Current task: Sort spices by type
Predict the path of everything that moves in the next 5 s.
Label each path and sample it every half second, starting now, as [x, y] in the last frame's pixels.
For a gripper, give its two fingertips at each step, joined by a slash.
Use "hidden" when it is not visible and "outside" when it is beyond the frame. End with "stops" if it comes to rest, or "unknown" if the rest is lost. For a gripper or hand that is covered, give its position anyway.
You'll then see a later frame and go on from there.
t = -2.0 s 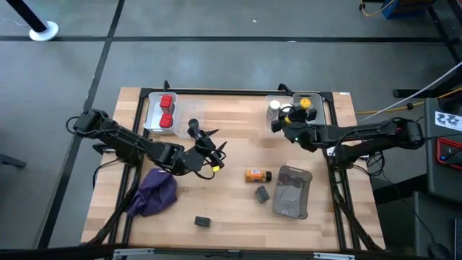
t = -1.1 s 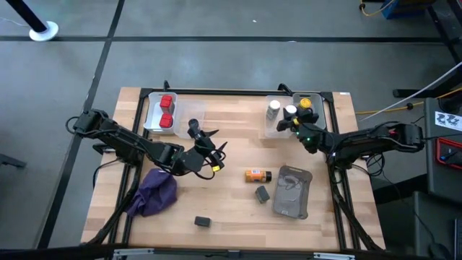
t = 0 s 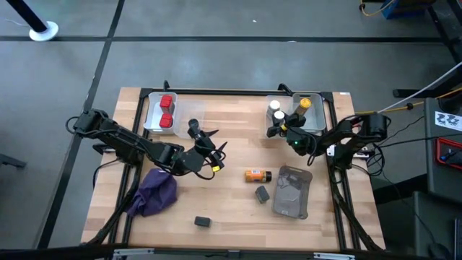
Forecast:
robot's left gripper: [219, 130]/[227, 141] [219, 131]/[227, 141] [219, 131]/[227, 141] [223, 138]/[228, 150] [235, 149]/[238, 161] [242, 169]/[240, 181] [234, 176]/[231, 189] stops
robot's right gripper: [272, 114]/[281, 112] [269, 117]/[279, 113] [269, 114]/[279, 110] [270, 110]/[278, 105] [264, 125]/[268, 116] [257, 152]/[259, 140] [257, 173]/[262, 163] [257, 192]/[266, 184] [257, 196]/[267, 188] [259, 197]/[266, 191] [265, 192]/[270, 187]

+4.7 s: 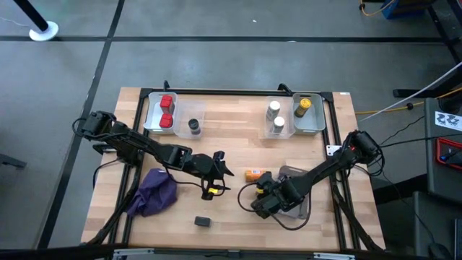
small dark gray box: hidden hidden hidden [302, 167] [299, 170] [300, 171] [304, 169] [300, 168] [292, 169] hidden [291, 180]
robot's left gripper: [234, 176]/[231, 188] [234, 176]/[231, 188] [234, 176]/[231, 188] [234, 176]/[231, 188] [234, 176]/[231, 189] [234, 176]/[231, 189] [234, 176]/[231, 189] [231, 181]/[227, 193] [209, 213]/[202, 225] [199, 219]/[194, 232] [194, 213]/[191, 227]
robot's right gripper: [260, 196]/[265, 192] [271, 187]/[276, 182] [281, 183]/[286, 178] [287, 181]/[292, 176] [284, 184]/[289, 179] [286, 189]/[293, 182] [294, 184]/[301, 177] [286, 186]/[293, 178] [272, 188]/[279, 180] [240, 203]/[245, 193] [211, 226]/[213, 214]

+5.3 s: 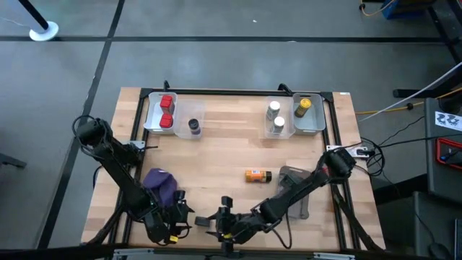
small dark gray box: [202, 222] [202, 222] [202, 222] [202, 222] [209, 218] [215, 215] [226, 210] [257, 201] [283, 194] [285, 191] [290, 192]
robot's left gripper: [195, 213]/[193, 227] [196, 214]/[194, 227] [197, 214]/[195, 227] [198, 213]/[196, 226] [198, 212]/[197, 225] [198, 212]/[197, 225] [199, 212]/[197, 225] [202, 208]/[201, 221] [203, 210]/[202, 223] [204, 209]/[203, 222] [205, 206]/[205, 219]
robot's right gripper: [205, 230]/[206, 218] [204, 224]/[205, 212] [204, 226]/[205, 214] [204, 226]/[205, 215] [204, 226]/[205, 215] [205, 225]/[205, 217] [229, 213]/[231, 205] [267, 200]/[271, 194] [282, 198]/[286, 192] [285, 196]/[290, 191] [289, 195]/[294, 190]

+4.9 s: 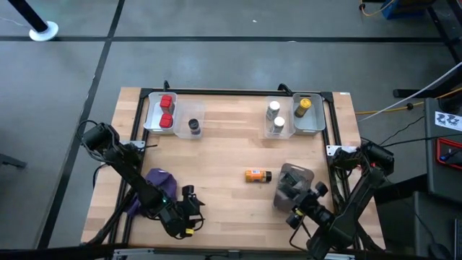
small dark gray box: [289, 191] [290, 193] [290, 196] [293, 200] [294, 203] [293, 204] [293, 204] [294, 204] [294, 204] hidden hidden
orange spice bottle with black cap: [258, 176] [258, 176] [258, 176] [258, 176] [258, 176] [258, 176] [258, 176] [257, 175] [254, 174] [247, 178] [240, 181]
robot's left gripper: [205, 206]/[205, 219] [206, 206]/[205, 219] [208, 207]/[208, 220] [219, 201]/[219, 214] [234, 183]/[236, 195] [245, 170]/[246, 183] [259, 170]/[260, 182] [259, 171]/[260, 182] [251, 168]/[251, 179] [249, 171]/[249, 179] [248, 177]/[248, 187]
robot's right gripper: [288, 195]/[292, 189] [290, 197]/[295, 192] [291, 197]/[297, 191] [298, 202]/[305, 196] [298, 210]/[305, 202] [300, 211]/[308, 203] [291, 208]/[298, 199] [291, 208]/[298, 199] [291, 208]/[298, 199] [285, 210]/[291, 201] [276, 200]/[284, 192]

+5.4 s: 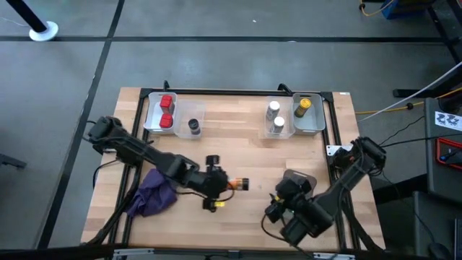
orange spice bottle with black cap: [235, 184] [226, 192] [218, 199] [216, 202] [217, 203] [216, 201] [216, 197] [216, 193] [214, 183] [213, 157] [213, 131]
robot's left gripper: [230, 178]/[229, 188] [207, 187]/[207, 197] [209, 196]/[208, 207] [213, 198]/[212, 209] [214, 199]/[213, 210] [214, 198]/[213, 210] [213, 195]/[211, 209] [217, 189]/[217, 203] [216, 181]/[216, 194] [204, 167]/[204, 180] [189, 135]/[192, 147]
robot's right gripper: [270, 194]/[279, 187] [246, 194]/[256, 182] [226, 204]/[231, 189] [226, 208]/[230, 193] [223, 210]/[227, 196] [224, 208]/[226, 197] [222, 202]/[225, 192] [216, 195]/[220, 185] [213, 187]/[216, 177] [215, 167]/[219, 158] [216, 134]/[221, 125]

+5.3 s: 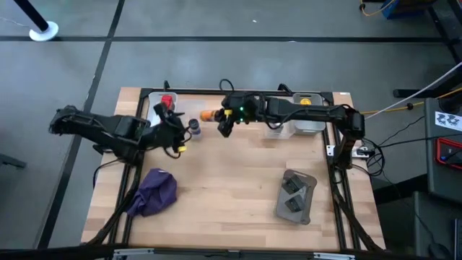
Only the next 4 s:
orange spice bottle with black cap: [212, 116] [214, 116] [215, 117] [214, 118] [214, 118] [201, 104] [189, 97] [187, 100] [186, 101]
robot's left gripper: [185, 114]/[190, 126] [200, 111]/[202, 123] [209, 114]/[211, 125] [212, 112]/[214, 123] [211, 114]/[213, 121] [201, 104]/[204, 110] [190, 96]/[195, 101] [191, 98]/[195, 101] [188, 102]/[193, 105]
robot's right gripper: [215, 119]/[220, 111] [215, 114]/[221, 109] [214, 117]/[220, 112] [211, 119]/[216, 114] [210, 118]/[217, 113] [223, 103]/[231, 96] [239, 105]/[248, 96] [237, 113]/[244, 103] [230, 113]/[235, 104]

